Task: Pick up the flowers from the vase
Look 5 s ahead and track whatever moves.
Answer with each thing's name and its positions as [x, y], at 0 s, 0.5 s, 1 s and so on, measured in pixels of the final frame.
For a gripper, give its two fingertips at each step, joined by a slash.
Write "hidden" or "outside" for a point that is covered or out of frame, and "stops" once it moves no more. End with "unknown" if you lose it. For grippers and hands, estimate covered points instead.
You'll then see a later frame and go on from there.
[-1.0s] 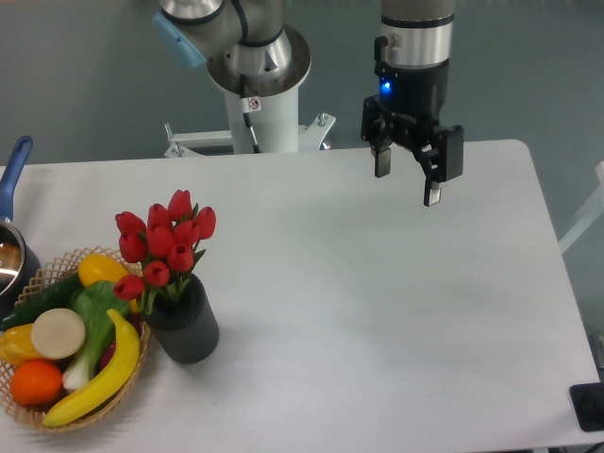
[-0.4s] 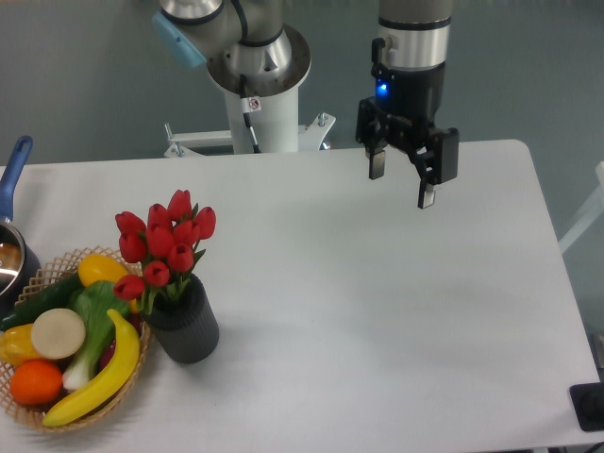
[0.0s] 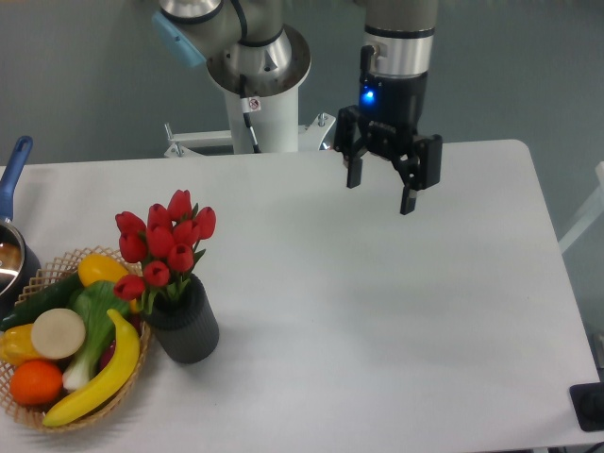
red tulip bouquet: [166, 255] [166, 255] [166, 255] [166, 255] [166, 255] [165, 255] [161, 257] [157, 258] [153, 260] [152, 259] [144, 255]
gripper: [405, 211]/[355, 187] [364, 223]/[309, 199] [345, 237]/[296, 211] [314, 252]/[270, 222] [260, 273]/[222, 234] [217, 286]/[185, 242] [204, 291]/[173, 245] [191, 290]/[161, 242] [179, 297]/[152, 248] [171, 296]/[145, 246] [162, 288]/[146, 258]

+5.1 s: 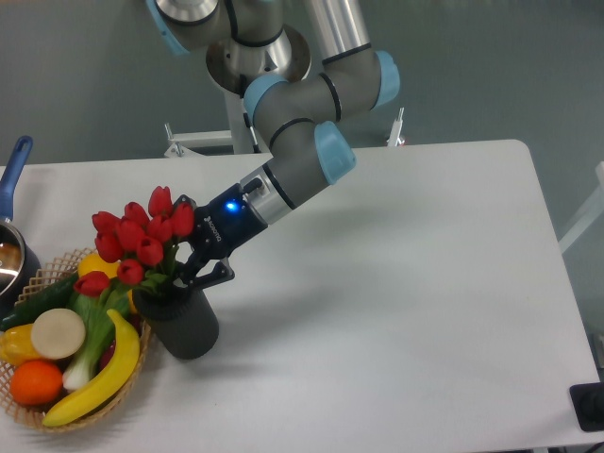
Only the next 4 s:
red tulip bouquet: [142, 255] [140, 256] [140, 252] [142, 243] [142, 230] [142, 215] [145, 195] [149, 173] [153, 154]
gripper: [162, 288]/[147, 258] [161, 285]/[147, 258] [158, 282]/[145, 256] [160, 275]/[146, 249] [163, 260]/[147, 233] [164, 252]/[146, 224] [163, 231]/[143, 202] [153, 211]/[133, 181] [174, 194]/[150, 162]

